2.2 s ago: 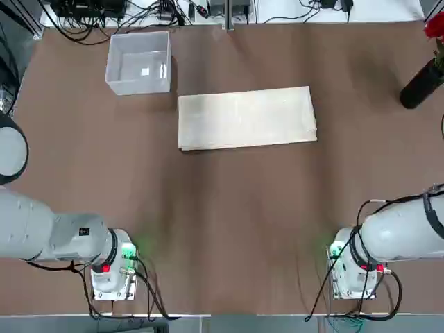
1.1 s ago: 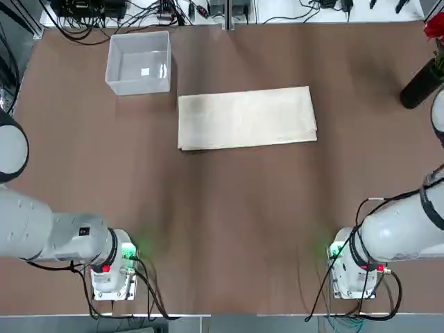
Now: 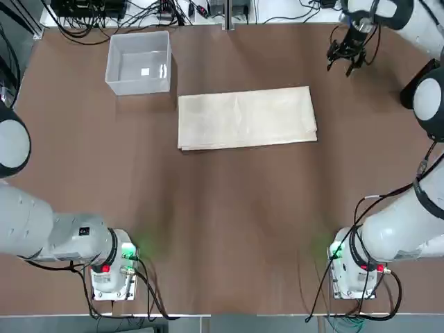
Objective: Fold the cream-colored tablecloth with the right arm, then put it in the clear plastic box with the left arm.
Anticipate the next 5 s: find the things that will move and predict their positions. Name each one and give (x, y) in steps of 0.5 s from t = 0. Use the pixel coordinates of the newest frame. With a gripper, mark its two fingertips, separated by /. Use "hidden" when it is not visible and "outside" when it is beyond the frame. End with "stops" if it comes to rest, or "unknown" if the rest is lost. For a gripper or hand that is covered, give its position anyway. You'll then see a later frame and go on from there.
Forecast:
right gripper: (328, 70)/(348, 76) (316, 88)/(334, 93) (309, 94)/(326, 99) (303, 102)/(320, 107) (303, 107)/(320, 112) (302, 109)/(318, 114) (299, 111)/(315, 114) (299, 112)/(311, 112) (300, 111)/(305, 111) (300, 110)/(303, 110) (299, 104)/(302, 103)

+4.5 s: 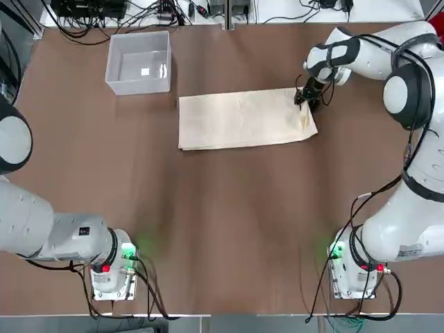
cream-colored tablecloth: (247, 118) (246, 117) (247, 117) (249, 116) (250, 115) (248, 115) (242, 115) (236, 116) (234, 117) stops
right gripper: (300, 110)/(303, 110) (299, 104)/(302, 103) (299, 95)/(302, 94) (299, 84)/(302, 84) (299, 73)/(302, 74) (292, 68)/(296, 69) (281, 67)/(284, 67) (269, 65)/(273, 66) (260, 69)/(263, 69) (252, 73)/(255, 74) (245, 76)/(248, 76)

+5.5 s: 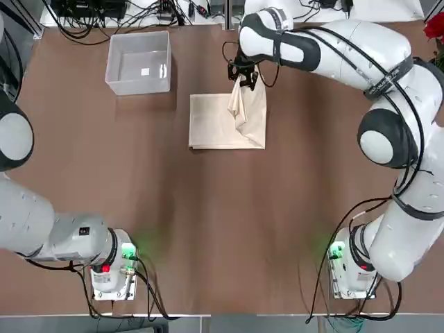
right gripper: (238, 79)/(241, 80) (233, 84)/(236, 85) (230, 88)/(233, 88) (228, 87)/(231, 88) (227, 84)/(230, 85) (226, 84)/(229, 84) (226, 91)/(228, 92) (225, 96)/(228, 96) (225, 98)/(228, 99) stops

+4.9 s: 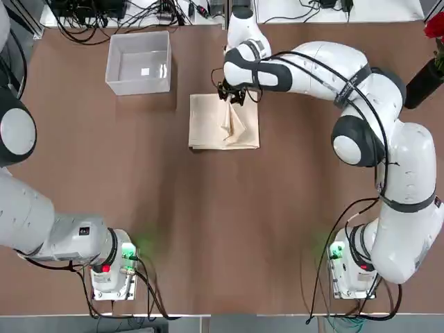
right gripper: (227, 101)/(230, 102) (226, 103)/(229, 103) (225, 106)/(229, 107) (224, 112)/(230, 114) (221, 112)/(225, 114) (217, 114)/(221, 115) (213, 111)/(218, 112) (208, 103)/(214, 105) (209, 100)/(214, 103) (219, 85)/(224, 88) (215, 91)/(220, 93)

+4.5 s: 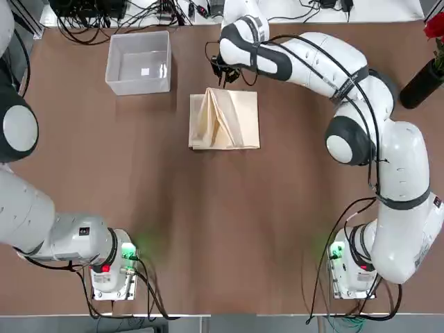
left gripper: outside outside outside outside outside (113, 45)/(134, 45) (152, 74)/(170, 70) (176, 100)/(193, 95) (183, 107)/(198, 101) (189, 109)/(203, 102) (191, 112)/(205, 107)
right gripper: (219, 85)/(224, 88) (215, 91)/(220, 93) (210, 96)/(215, 99) (224, 81)/(229, 83) (243, 61)/(248, 64) (285, 27)/(290, 30) (320, 10)/(325, 12) outside outside outside outside

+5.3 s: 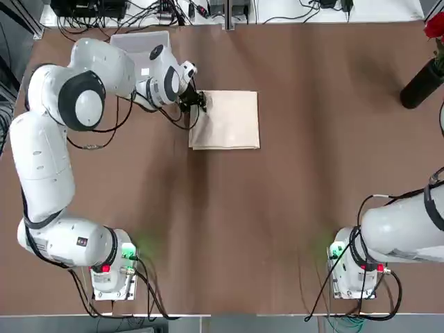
cream-colored tablecloth: (224, 120) (223, 121) (201, 124) (185, 128) (194, 137) (203, 147) (212, 156) (213, 153) stops
left gripper: (194, 115)/(206, 112) (201, 115)/(204, 114) (182, 106)/(185, 105) (172, 101)/(175, 101) (186, 113)/(189, 113) (201, 125)/(204, 125) (215, 137)/(219, 137) (212, 121)/(226, 122) (204, 107)/(224, 110) (187, 103)/(203, 104) (187, 113)/(201, 113)

